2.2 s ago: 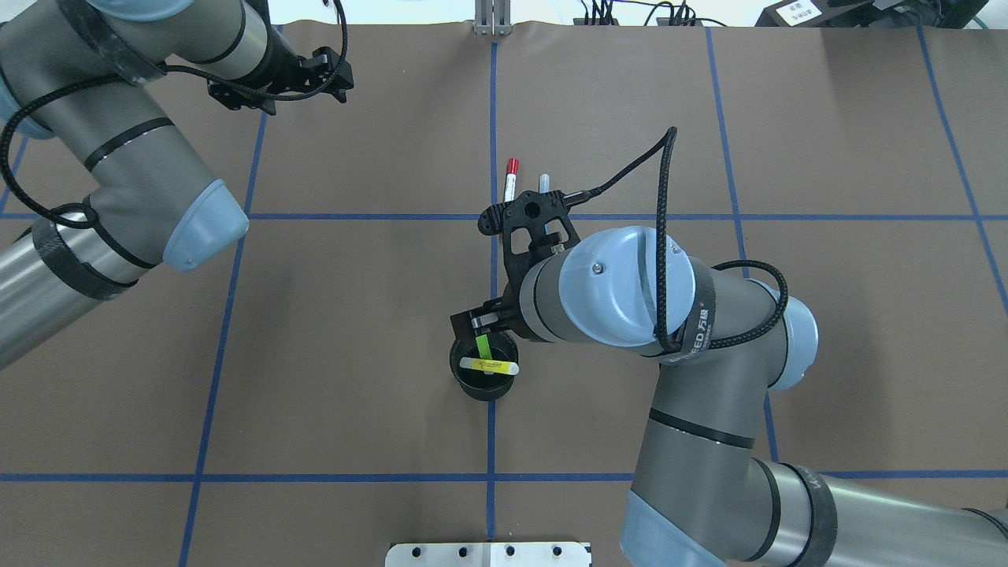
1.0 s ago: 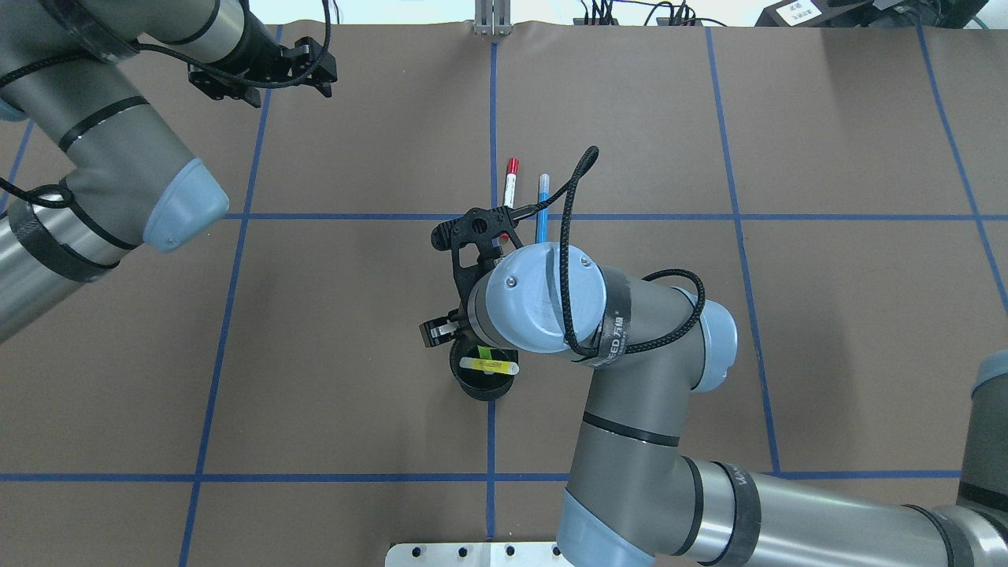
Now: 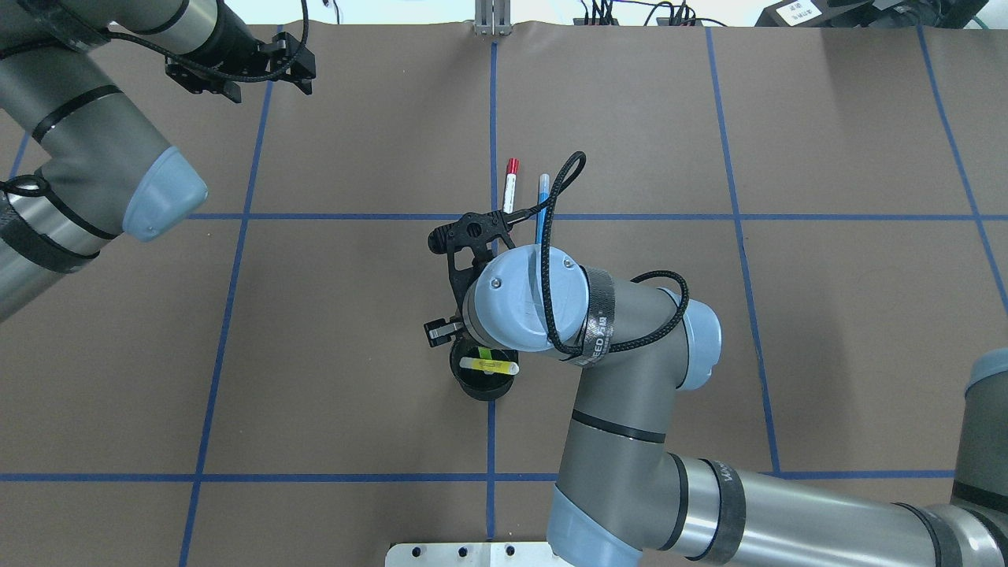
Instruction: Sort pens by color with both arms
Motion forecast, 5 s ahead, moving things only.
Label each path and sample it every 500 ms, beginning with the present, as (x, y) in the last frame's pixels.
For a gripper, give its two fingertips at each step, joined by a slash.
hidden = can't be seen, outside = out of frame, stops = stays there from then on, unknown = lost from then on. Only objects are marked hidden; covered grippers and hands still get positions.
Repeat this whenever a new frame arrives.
green marker: (484, 346) (484, 346) (483, 346) (479, 330) (480, 290) hidden hidden hidden hidden hidden hidden
robot's left gripper: (242, 96)/(307, 88) (240, 98)/(305, 90) (240, 98)/(305, 91) (241, 100)/(306, 93) (244, 105)/(308, 96) (236, 97)/(301, 88) (218, 89)/(283, 79) (196, 83)/(261, 73) (191, 85)/(256, 75) stops
robot's right gripper: (458, 328)/(491, 317) (459, 326)/(488, 317) (464, 324)/(483, 318) (468, 309)/(481, 305) (472, 254)/(486, 251) (471, 165)/(486, 165) (489, 113)/(503, 114) (484, 112)/(497, 113) (473, 118)/(484, 119) (469, 120)/(481, 121) (470, 126)/(482, 126)

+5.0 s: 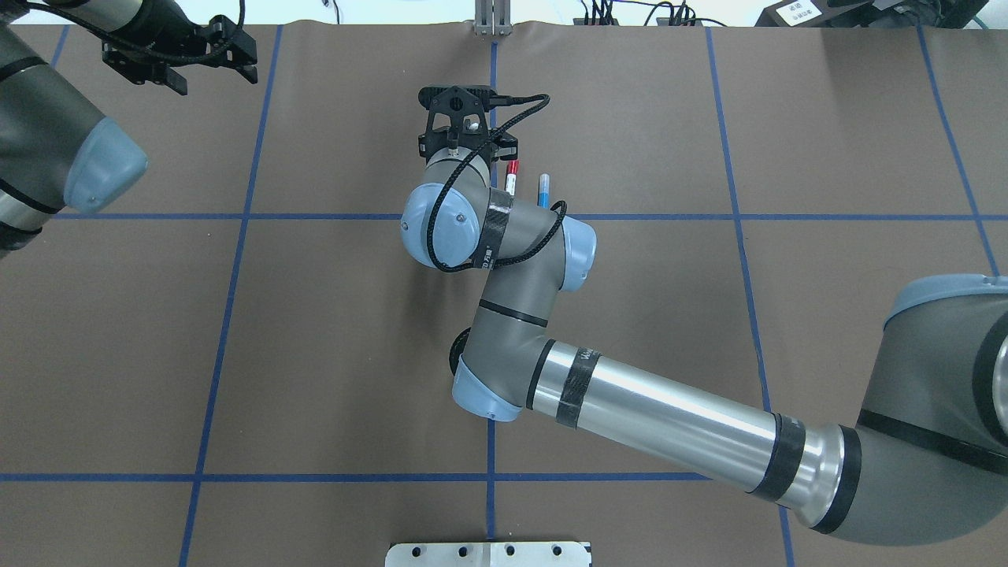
robot's right gripper: (470, 127)/(481, 128) (464, 140)/(475, 140) (455, 160)/(467, 159) (457, 151)/(468, 150) (490, 118)/(501, 118) (485, 119)/(496, 119) (475, 134)/(486, 133) (461, 157)/(472, 156) (459, 183)/(470, 182) (444, 180)/(490, 174) (446, 130)/(507, 121)

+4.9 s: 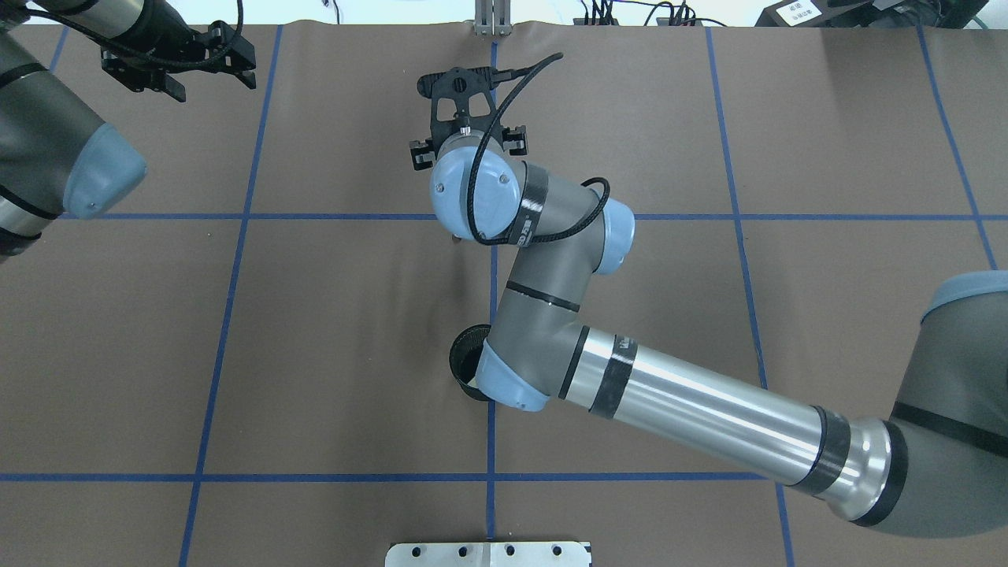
robot's left gripper: (187, 95)/(252, 83) (240, 129)/(306, 108) (347, 250)/(418, 228) (402, 306)/(476, 305) (447, 321)/(512, 347) (465, 317)/(526, 344) (474, 314)/(531, 349) (476, 317)/(531, 352) (489, 320)/(533, 348) (497, 334)/(536, 359) (500, 341)/(532, 361)
robot's right gripper: (440, 140)/(501, 131) (507, 96)/(572, 89) (602, 86)/(668, 87) (637, 107)/(702, 106) (643, 113)/(707, 112) (646, 117)/(710, 116) stops

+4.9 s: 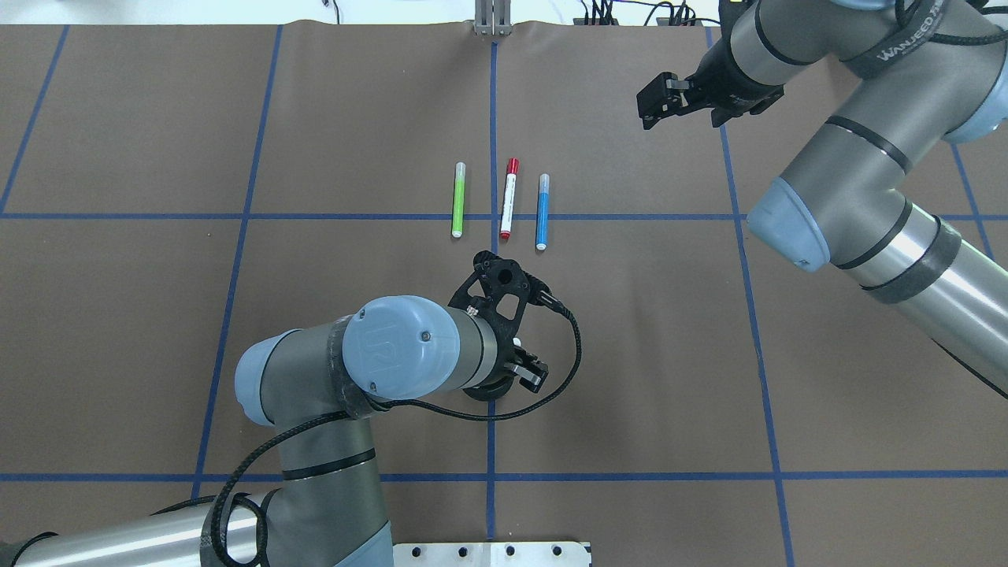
yellow marker: hidden (502, 386) (511, 386) (513, 369) (485, 318) (446, 254) (424, 217) (415, 201) (408, 191) stops
black mesh pen cup: (484, 362) (493, 377) (505, 389) stops
robot's left gripper: (500, 340)/(532, 361) (504, 343)/(529, 358) (518, 347)/(529, 353) (520, 329)/(532, 334) (504, 274)/(516, 279) (437, 205)/(450, 208) (415, 165)/(427, 164) (400, 157)/(412, 156) stops
robot's right gripper: (647, 123)/(710, 121) (650, 126)/(713, 124) (650, 127)/(713, 125) (646, 128)/(709, 126) (643, 130)/(706, 127) (640, 130)/(703, 127) (636, 137)/(698, 133) (634, 142)/(696, 138) stops

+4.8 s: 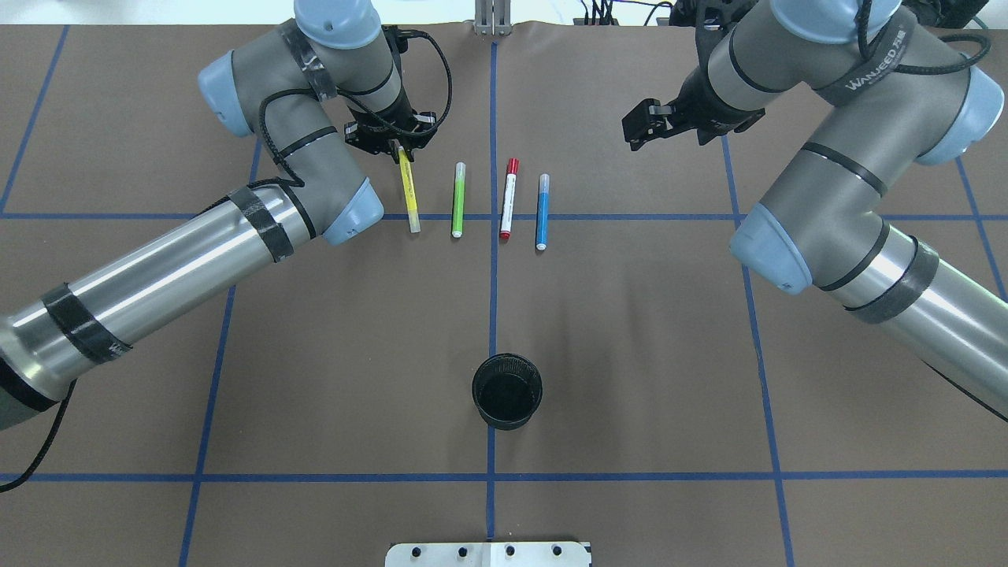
robot's left gripper: (399, 159)/(410, 158) (398, 156)/(409, 155) (399, 156)/(409, 155) (405, 161)/(419, 159) (392, 159)/(435, 152) (367, 126)/(422, 116) (221, 112)/(281, 105) outside/(39, 149) outside outside outside
robot's right gripper: (634, 144)/(696, 139) (635, 145)/(697, 140) (635, 145)/(697, 139) (635, 145)/(697, 139) (635, 144)/(697, 138) (660, 122)/(723, 118) (765, 89)/(831, 84) (920, 129)/(985, 117) outside outside outside

